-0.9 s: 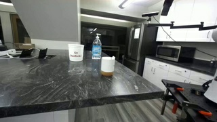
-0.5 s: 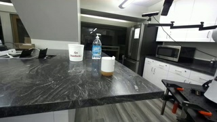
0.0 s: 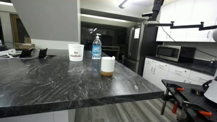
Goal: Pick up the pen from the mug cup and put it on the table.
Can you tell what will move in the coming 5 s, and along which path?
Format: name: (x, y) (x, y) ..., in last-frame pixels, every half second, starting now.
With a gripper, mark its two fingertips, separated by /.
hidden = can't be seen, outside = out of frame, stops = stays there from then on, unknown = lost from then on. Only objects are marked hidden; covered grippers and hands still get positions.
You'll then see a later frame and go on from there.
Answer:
gripper: (153, 20)/(156, 10) (136, 30)/(136, 28) (123, 39)/(124, 38) (117, 46)/(118, 46) (117, 51)/(117, 51) (114, 54)/(114, 54) (111, 57)/(111, 58) (109, 59)/(109, 59) (110, 61)/(109, 61) (109, 62)/(109, 62) (108, 59)/(109, 60)

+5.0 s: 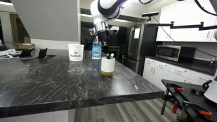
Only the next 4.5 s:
green and white marker pen: (108, 62) (108, 51) (113, 45) (122, 53) (115, 61) (114, 69) (114, 76) (113, 81) stops
gripper: (108, 59)/(109, 60) (109, 49)/(109, 49) (113, 38)/(114, 37) (123, 51)/(124, 51) (116, 58)/(117, 59) (117, 63)/(118, 63) (115, 63)/(117, 63) (114, 58)/(118, 59) (118, 51)/(122, 52) (121, 43)/(125, 43)

